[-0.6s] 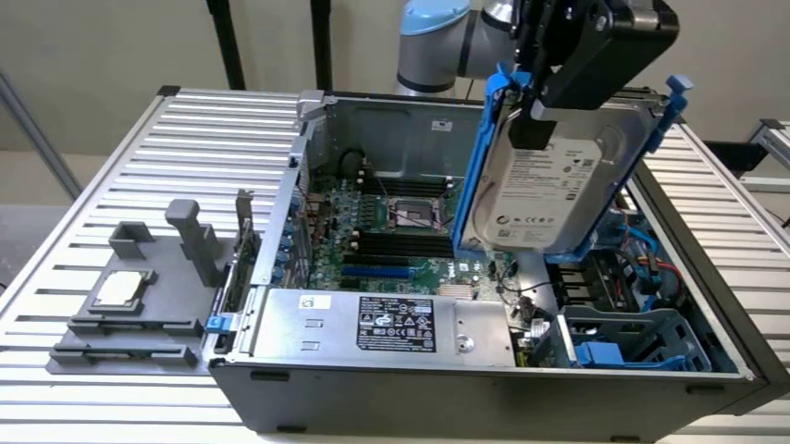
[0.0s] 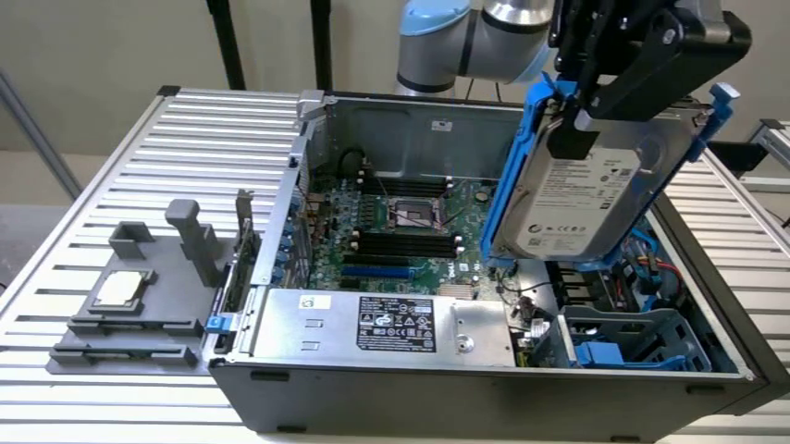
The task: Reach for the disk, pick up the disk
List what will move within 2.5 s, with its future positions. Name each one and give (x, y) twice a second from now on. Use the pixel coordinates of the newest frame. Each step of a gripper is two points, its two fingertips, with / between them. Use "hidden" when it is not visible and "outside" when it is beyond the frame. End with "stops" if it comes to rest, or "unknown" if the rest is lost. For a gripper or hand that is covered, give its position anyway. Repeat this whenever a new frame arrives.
hard disk in blue caddy: (591, 175) (631, 184) (669, 192) (700, 201) (718, 206) (728, 208)
gripper: (562, 130)/(574, 153) (600, 139)/(614, 162) (639, 148)/(655, 172) (677, 155)/(696, 180) (712, 160)/(734, 186) (713, 160)/(735, 186)

